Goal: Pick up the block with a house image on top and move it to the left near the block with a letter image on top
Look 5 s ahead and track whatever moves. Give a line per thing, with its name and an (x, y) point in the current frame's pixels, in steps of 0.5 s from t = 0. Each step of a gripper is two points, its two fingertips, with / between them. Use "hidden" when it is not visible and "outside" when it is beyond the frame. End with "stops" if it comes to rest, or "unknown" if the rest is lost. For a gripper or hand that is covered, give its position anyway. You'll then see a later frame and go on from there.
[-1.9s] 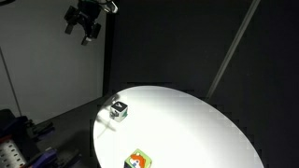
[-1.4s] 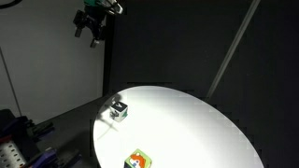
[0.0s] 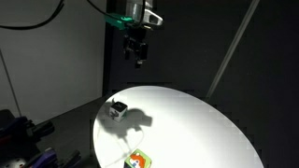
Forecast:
gripper: (137, 68)/(127, 60) (144, 82)/(135, 73) (145, 93)/(136, 84) (146, 93)/(136, 84) (145, 95)/(136, 86) (147, 110)/(136, 100) (147, 125)/(134, 114) (146, 137)/(134, 125) (147, 147)/(135, 134) (148, 156)/(135, 140) (147, 161)/(135, 145)

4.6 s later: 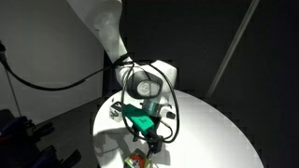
colorful soft block with house image: (138, 162) (138, 162) (138, 162) (139, 162) (141, 164) (144, 162) (146, 150) (144, 133) (135, 121) (126, 109) (119, 100)
gripper: (148, 157)/(135, 141) (147, 162)/(135, 146) (146, 166)/(134, 150) (147, 166)/(135, 153) (146, 164)/(139, 157) (148, 158)/(144, 154) (150, 144)/(146, 140) (148, 124)/(144, 122) (140, 110)/(136, 108) (131, 99)/(127, 98) (122, 94)/(119, 93)

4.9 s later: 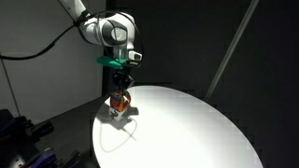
colorful soft block with house image: (120, 101) (117, 104) (115, 114) (112, 120) (109, 123) (109, 123) (111, 125) (113, 127) stops
gripper: (124, 95)/(121, 94) (118, 96)/(116, 95) (119, 107)/(116, 106) (114, 116)/(112, 114) (112, 118)/(112, 115) (113, 119)/(113, 116) (113, 121)/(114, 115) (114, 121)/(115, 112) (123, 121)/(118, 112) (127, 119)/(117, 110) (126, 111)/(113, 104)

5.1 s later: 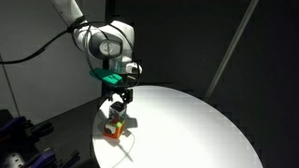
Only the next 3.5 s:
gripper: (124, 108)/(111, 101) (119, 98)/(105, 90) (118, 97)/(104, 88) (118, 97)/(104, 88) (118, 83)/(102, 76) (108, 81)/(91, 73) (101, 78)/(86, 69) (96, 78)/(82, 69)

